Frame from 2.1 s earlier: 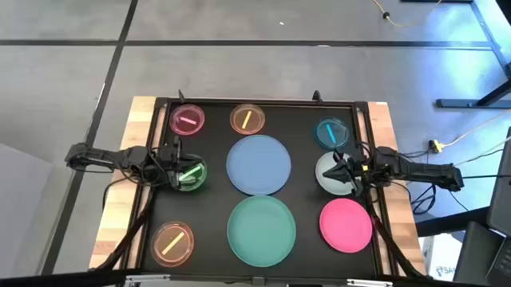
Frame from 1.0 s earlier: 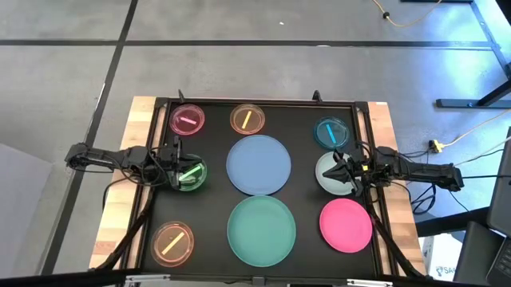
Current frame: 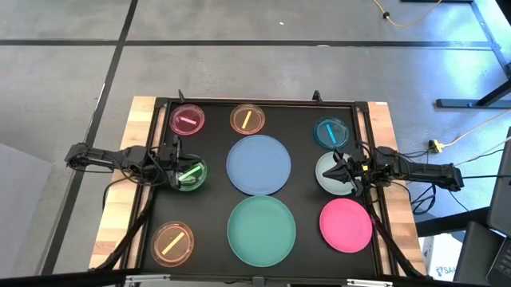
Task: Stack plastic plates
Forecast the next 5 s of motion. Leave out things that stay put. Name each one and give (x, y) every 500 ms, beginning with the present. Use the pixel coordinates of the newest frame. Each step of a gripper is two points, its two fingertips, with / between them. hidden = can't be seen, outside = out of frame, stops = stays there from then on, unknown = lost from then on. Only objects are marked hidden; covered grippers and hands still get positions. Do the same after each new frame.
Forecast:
left gripper: (202, 159)/(202, 161) (198, 157)/(198, 159) (199, 156)/(199, 158) (214, 159)/(214, 160) (240, 167)/(240, 169) (248, 175)/(248, 181) (256, 183)/(256, 192) (261, 189)/(262, 202) (257, 189)/(259, 202) (255, 192)/(255, 205) (255, 194)/(256, 205)
right gripper: (323, 174)/(323, 175) (322, 171)/(322, 173) (323, 167)/(323, 168) (326, 162)/(326, 164) (319, 156)/(319, 159) (315, 157)/(316, 163) (310, 158)/(312, 167) (307, 158)/(309, 170) (307, 155)/(308, 167) stops

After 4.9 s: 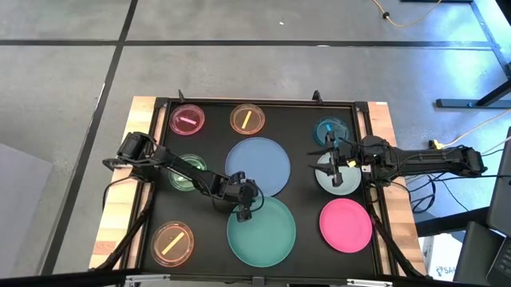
large teal plate: (261, 230) (263, 236) (263, 236) (258, 236) (264, 213) (266, 173) (263, 171) (260, 169) stops
left gripper: (255, 193)/(255, 205) (255, 199)/(256, 205) (254, 201)/(255, 205) (254, 200)/(254, 203) (254, 178)/(254, 180) (249, 146)/(249, 149) (243, 150)/(243, 157) (237, 154)/(237, 166) (235, 177)/(235, 188) (231, 204)/(230, 212) (228, 213)/(227, 221)
right gripper: (307, 154)/(307, 166) (307, 152)/(307, 164) (307, 152)/(307, 165) (307, 152)/(307, 165) (307, 152)/(307, 165) (307, 150)/(307, 163) (307, 150)/(307, 162) (307, 149)/(307, 161) (299, 152)/(300, 165) (291, 166)/(292, 179) (304, 180)/(304, 193)

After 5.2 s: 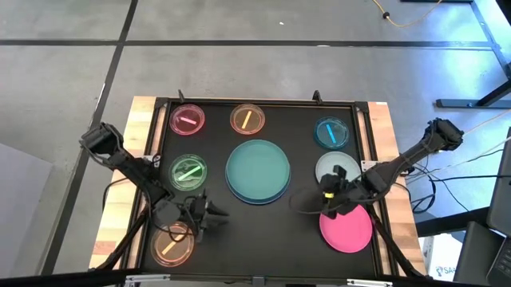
opaque pink plate: (346, 226) (346, 226) (346, 226) (345, 223) (343, 221) (323, 220) (296, 210) (275, 189) (265, 167) stops
right gripper: (315, 185)/(313, 197) (325, 207)/(323, 219) (327, 223)/(326, 235) (328, 230)/(326, 239) (329, 235)/(327, 240) (320, 238)/(319, 240) (301, 231)/(300, 233) (282, 211)/(281, 214) (267, 187)/(266, 190) (272, 183)/(271, 187) (291, 182)/(290, 189)

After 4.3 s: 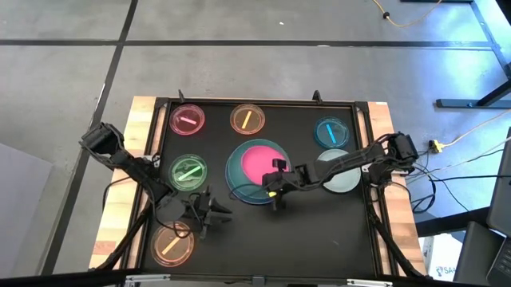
small white plate: (338, 171) (338, 171) (338, 171) (338, 171) (338, 171) (336, 169) (330, 163) (306, 160) (278, 161) (269, 164) (264, 167)
left gripper: (233, 213)/(232, 220) (236, 214)/(234, 222) (238, 216)/(237, 223) stops
right gripper: (264, 183)/(263, 187) (284, 183)/(282, 188) (303, 182)/(301, 190) (323, 181)/(319, 191) (324, 178)/(320, 187) (324, 177)/(321, 183) (321, 176)/(319, 179) (306, 175)/(305, 178) (279, 183)/(279, 185) (268, 183)/(267, 186) (261, 182)/(261, 191)

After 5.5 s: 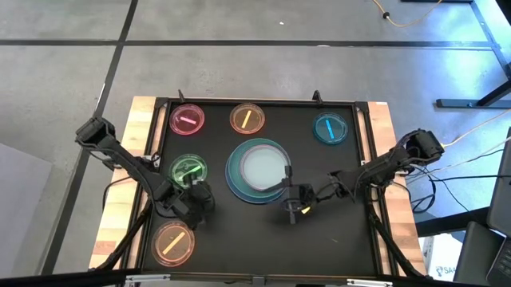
translucent green plate: (188, 172) (188, 172) (188, 171) (190, 169) (206, 171) (227, 175) (242, 174) (247, 170) (252, 166) (255, 163) (255, 163)
left gripper: (203, 183)/(209, 192) (196, 176)/(202, 186) (195, 179)/(200, 185) (196, 180)/(198, 183) (204, 183)/(206, 186) (223, 188)/(224, 190) (238, 188)/(239, 191) (243, 182)/(244, 187) (248, 177)/(249, 183) (243, 181)/(246, 188) (225, 199)/(230, 208)
right gripper: (263, 191)/(267, 203) (263, 189)/(267, 202) (263, 188)/(268, 202) (263, 187)/(268, 201) (263, 187)/(268, 201) (271, 187)/(274, 201) (284, 186)/(283, 200) (287, 184)/(285, 198) (289, 183)/(287, 195) stops

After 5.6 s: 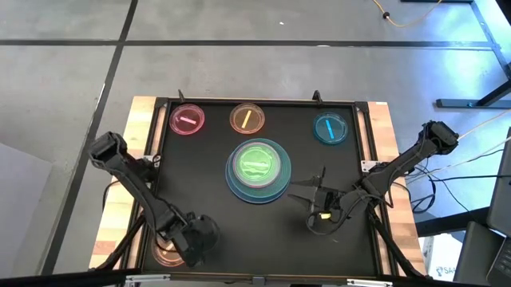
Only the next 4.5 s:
translucent orange plate: (172, 244) (172, 244) (172, 244) (175, 240) (181, 230) (189, 222) (209, 209) (231, 194) (248, 174) (252, 167)
left gripper: (204, 220)/(210, 232) (189, 240)/(196, 250) (189, 242)/(194, 249) (191, 241)/(194, 245) (196, 236)/(198, 239) (200, 231)/(202, 234) (214, 223)/(216, 225) (230, 214)/(232, 216) (251, 195)/(252, 197) (257, 185)/(259, 187)

